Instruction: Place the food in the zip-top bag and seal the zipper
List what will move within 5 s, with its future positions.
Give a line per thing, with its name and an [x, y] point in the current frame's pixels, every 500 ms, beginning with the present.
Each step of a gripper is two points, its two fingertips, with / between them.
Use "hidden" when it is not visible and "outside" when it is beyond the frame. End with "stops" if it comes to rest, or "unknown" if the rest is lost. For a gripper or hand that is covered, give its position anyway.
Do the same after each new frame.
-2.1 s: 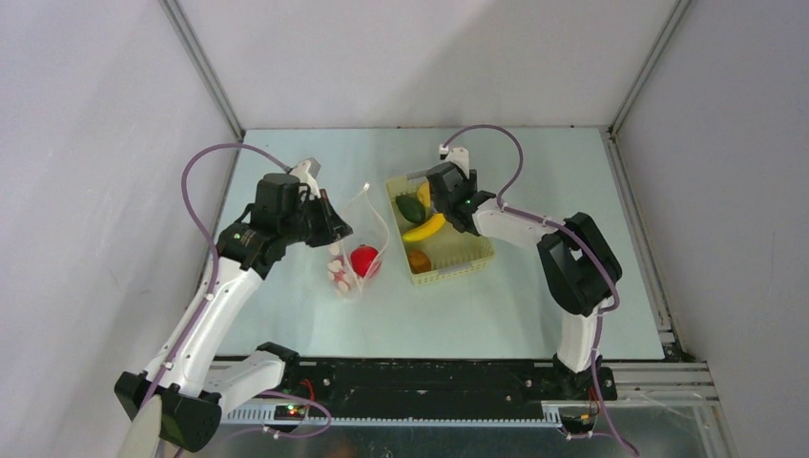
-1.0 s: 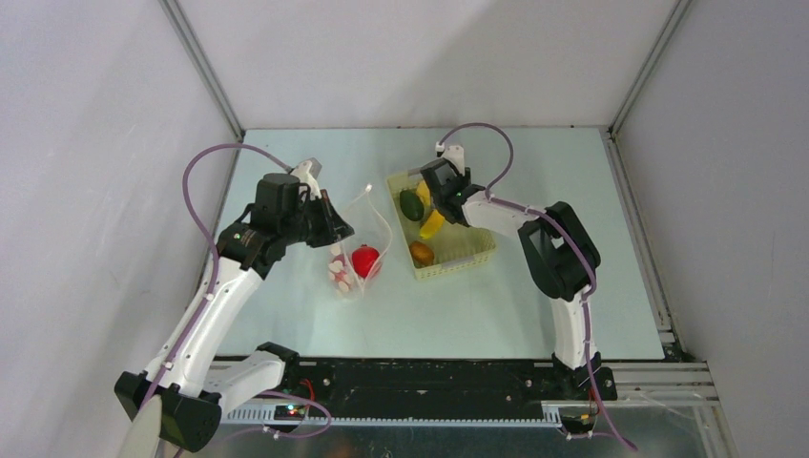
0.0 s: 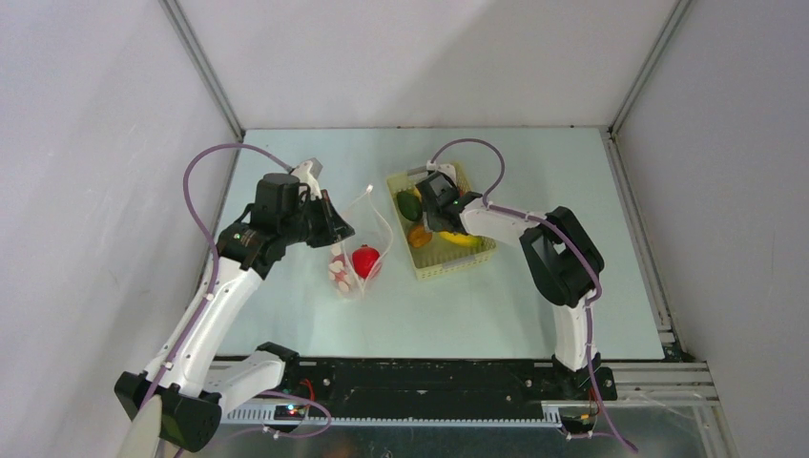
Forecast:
yellow banana: [456, 235] [451, 240] [451, 235] [444, 226] [411, 209] [359, 200] [355, 222] [370, 229] [375, 241] [374, 252] [373, 259]
red pomegranate: [365, 261] [365, 261] [365, 261] [365, 261] [365, 261] [367, 262] [367, 263] [369, 264] [373, 268] [375, 274] [377, 278]
right gripper: [429, 228]/[447, 230] [435, 231]/[453, 229] [436, 226]/[453, 222] [429, 214]/[446, 211] [399, 199]/[418, 215] [350, 196]/[370, 217] [347, 220]/[368, 241] [359, 226]/[379, 248] [362, 238]/[380, 257] [361, 251]/[378, 270] [360, 261]/[377, 280]

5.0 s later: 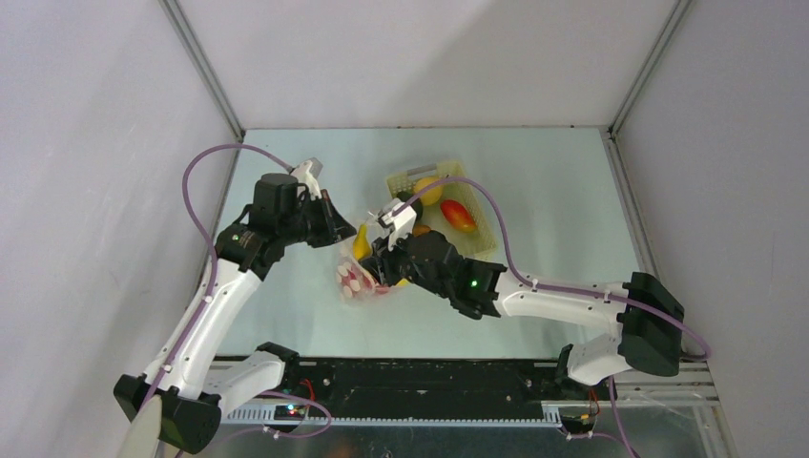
yellow banana: [373, 259] [371, 260] [368, 267] [367, 265] [362, 263] [358, 261] [353, 259] [348, 256] stops
red pomegranate: [377, 278] hidden hidden hidden hidden hidden hidden [365, 262] stops
left gripper: [355, 229]/[353, 234] [357, 229]/[355, 234] [359, 229]/[356, 234] [356, 229]/[353, 234] [351, 228]/[349, 233] [346, 227]/[344, 232] [341, 226]/[339, 231] stops
right gripper: [360, 261]/[377, 280] [360, 264]/[378, 284] [360, 275]/[381, 295] [372, 268]/[391, 287] [387, 257]/[404, 274] [401, 245]/[417, 261] [415, 233]/[429, 249] [430, 222]/[442, 236] [429, 215]/[438, 235] [421, 210]/[425, 241] [413, 217]/[419, 247]

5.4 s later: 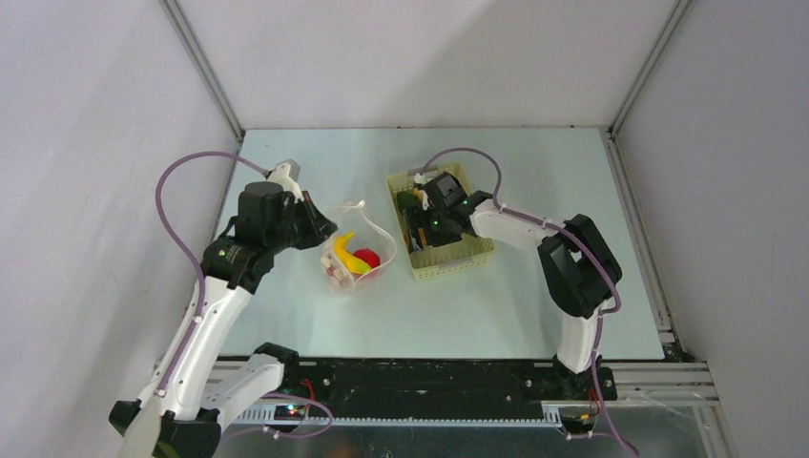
brown oval fruit: [418, 235] [415, 238] [411, 242] [407, 239] [402, 237] hidden hidden hidden [412, 232] stops
right gripper: [407, 221]/[415, 251] [400, 227]/[412, 253] [391, 232]/[408, 257] [395, 228]/[411, 252] [399, 224]/[414, 246] [399, 224]/[409, 246] [399, 224]/[403, 247] [399, 222]/[403, 244] [399, 214]/[404, 236] [398, 207]/[402, 227] [396, 210]/[400, 230]

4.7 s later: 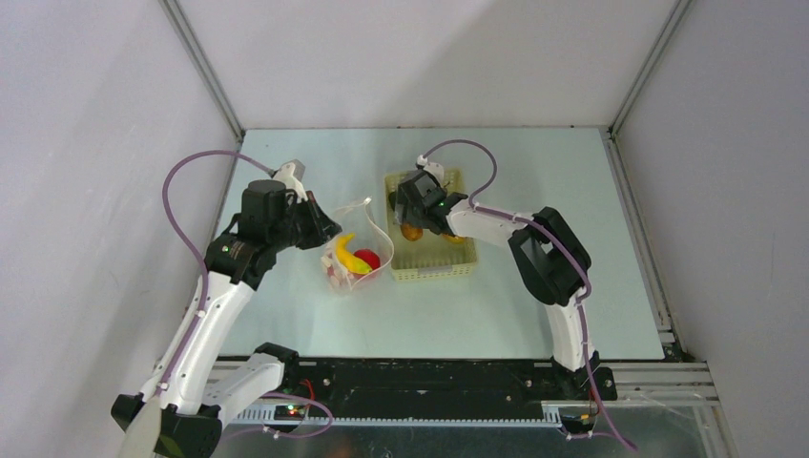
brown oval fruit: [411, 230] [411, 230] hidden hidden [383, 214] [374, 223] [373, 256] stops
right gripper: [397, 205]/[401, 224] [395, 213]/[400, 233] [397, 218]/[405, 237] [404, 212]/[407, 231] [394, 209]/[385, 228] [384, 216]/[369, 235] [359, 240]/[378, 255] [361, 240]/[382, 257] [396, 218]/[407, 240] [409, 210]/[420, 234] [411, 212]/[423, 234]

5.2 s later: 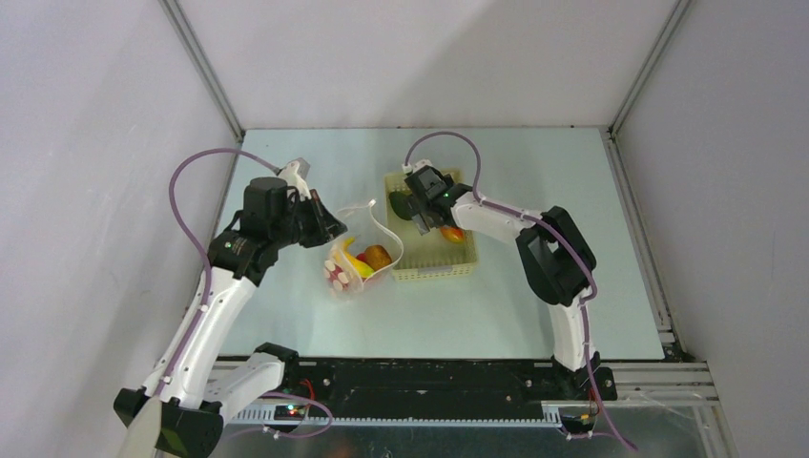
yellow banana: [355, 262] [354, 262] [354, 262] [354, 262] [354, 262] [354, 261] [352, 264] [350, 266] [349, 265] [344, 264] [335, 262]
red-orange mango: [451, 229] [451, 229] [449, 231] [440, 228] [414, 226] [376, 229] [369, 236] [362, 241] [357, 240] [351, 239] [342, 238]
right gripper: [412, 214]/[425, 233] [420, 220]/[431, 233] [427, 226]/[443, 227] [421, 226]/[438, 222] [398, 229]/[417, 227] [361, 233]/[382, 248] [354, 237]/[368, 253] [348, 239]/[358, 257] [355, 227]/[367, 247] [372, 211]/[381, 233] [405, 190]/[403, 212]

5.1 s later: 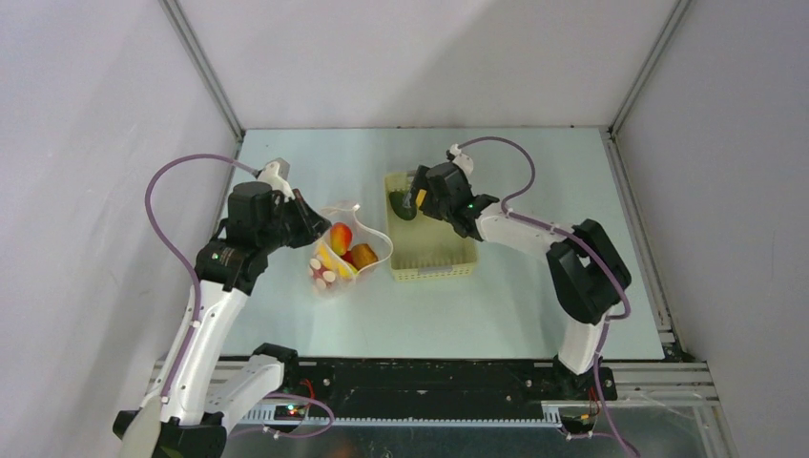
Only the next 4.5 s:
dark green avocado: [402, 205] [402, 205] [402, 205] [402, 204] [402, 204] [403, 201] [404, 196] [396, 205] [378, 230] [369, 243]
right gripper: [411, 186]/[407, 209] [403, 194]/[412, 213] [395, 197]/[407, 215] [393, 198]/[405, 214] [392, 199]/[405, 214] [397, 201]/[409, 212] [401, 201]/[413, 212] [395, 211]/[405, 226] [378, 233]/[388, 251] [369, 244]/[379, 263]

